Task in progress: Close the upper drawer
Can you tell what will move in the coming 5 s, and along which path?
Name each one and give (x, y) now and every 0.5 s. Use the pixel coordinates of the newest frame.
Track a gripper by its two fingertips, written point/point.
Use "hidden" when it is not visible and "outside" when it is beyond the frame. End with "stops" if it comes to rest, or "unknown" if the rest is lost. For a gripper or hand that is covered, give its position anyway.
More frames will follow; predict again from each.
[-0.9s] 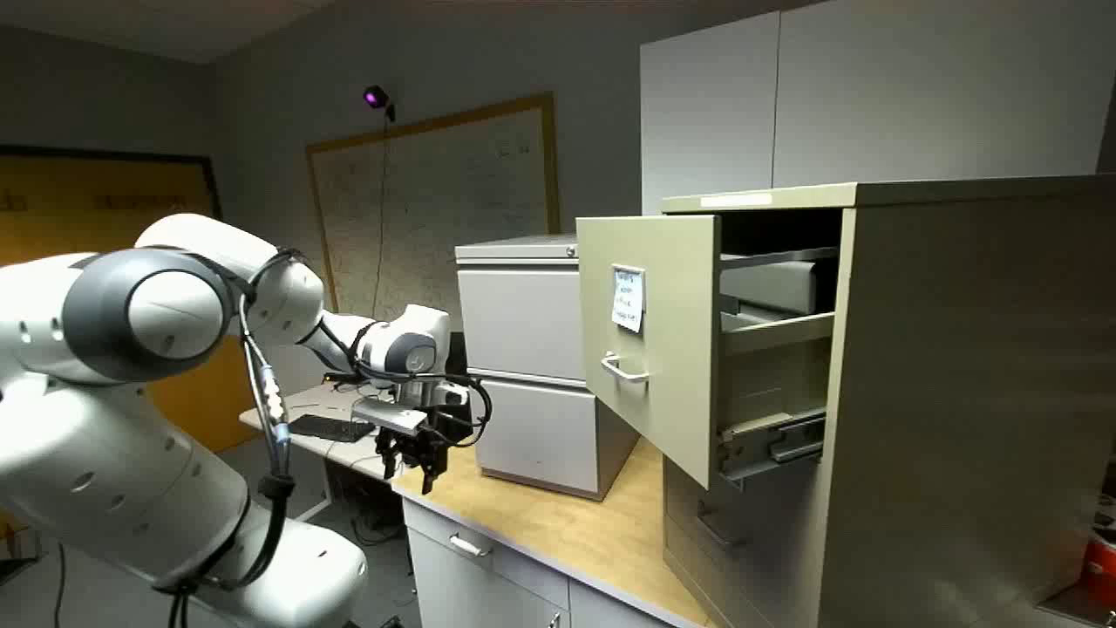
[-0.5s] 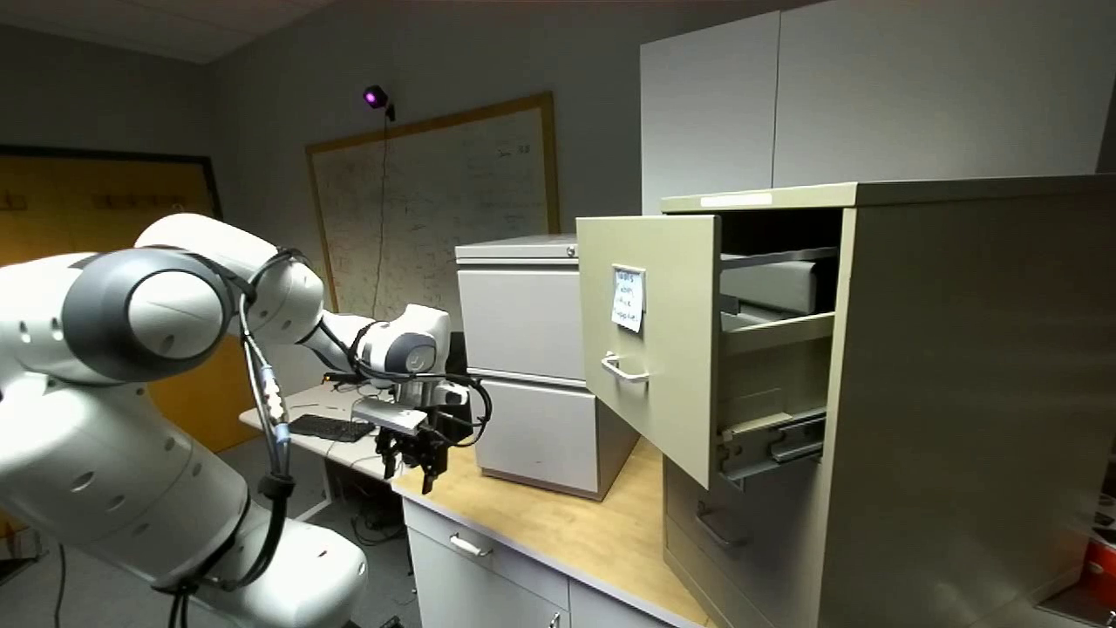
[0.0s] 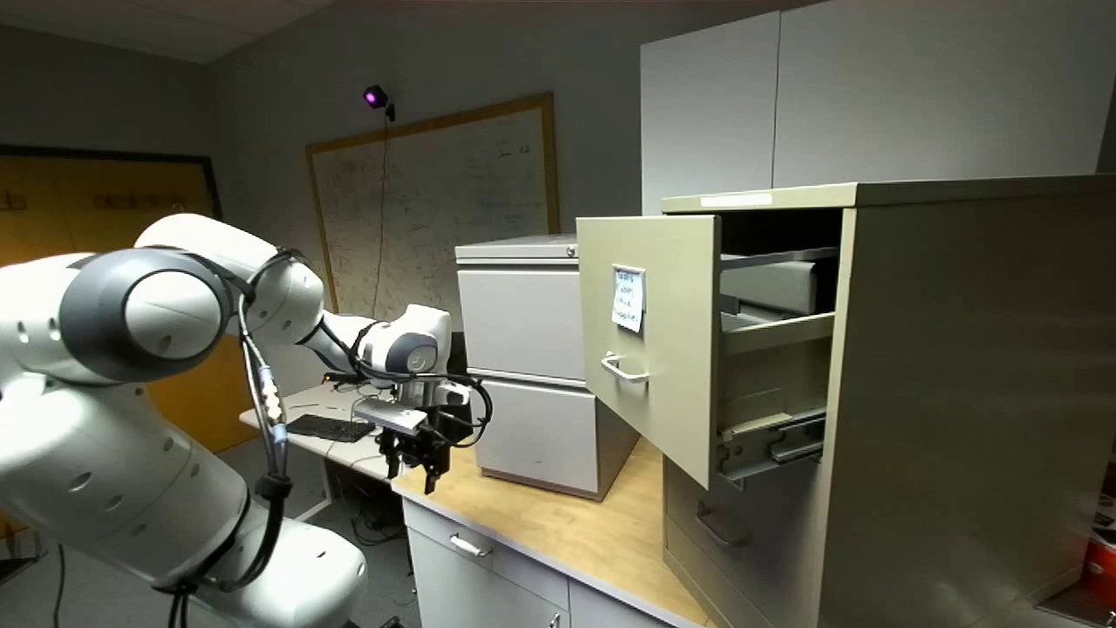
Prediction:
beige filing cabinet drawer with paper note: (701, 337) (701, 337) (701, 337) (701, 337) (701, 337) (701, 337) (704, 337) (717, 334) (732, 329) (740, 326) (747, 323)
gripper: (428, 492)/(394, 478) (453, 476)/(428, 463) (474, 459)/(468, 454) (504, 427)/(504, 427) (545, 389)/(545, 389) (582, 356)/(582, 356) (600, 343)/(600, 343) (619, 340)/(619, 340) (651, 335)/(651, 335) (663, 334)/(663, 333) (674, 332)/(674, 332)

